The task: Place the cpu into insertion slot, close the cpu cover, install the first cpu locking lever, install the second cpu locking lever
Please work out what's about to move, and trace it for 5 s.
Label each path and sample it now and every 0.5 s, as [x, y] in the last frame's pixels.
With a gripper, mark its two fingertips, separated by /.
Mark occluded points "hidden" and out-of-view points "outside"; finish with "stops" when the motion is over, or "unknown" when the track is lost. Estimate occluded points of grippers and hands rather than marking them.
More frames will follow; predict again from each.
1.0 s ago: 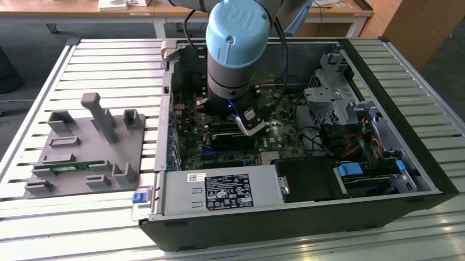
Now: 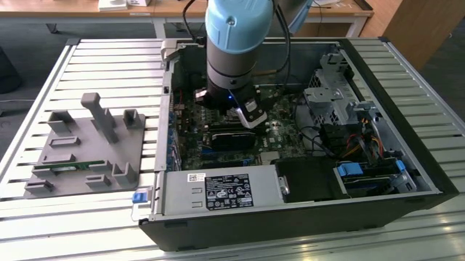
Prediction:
gripper: [223, 116]/[223, 116] [223, 110]/[223, 110] [225, 108]/[225, 108] [233, 108]/[233, 108] [237, 108]/[237, 108] [237, 110]/[237, 110] [238, 112]/[237, 112] [237, 114]/[237, 114] [235, 115]/[234, 115] stops

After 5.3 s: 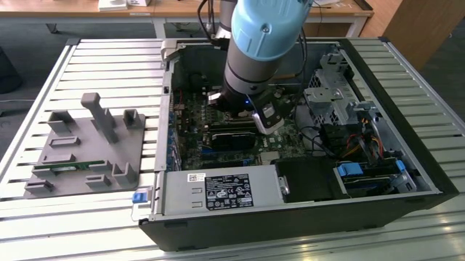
gripper: [234, 118]/[234, 118] [233, 119]/[233, 119] [232, 121]/[232, 121] [231, 123]/[231, 123] [229, 124]/[229, 124] [228, 125]/[228, 125] [227, 126]/[227, 126] stops

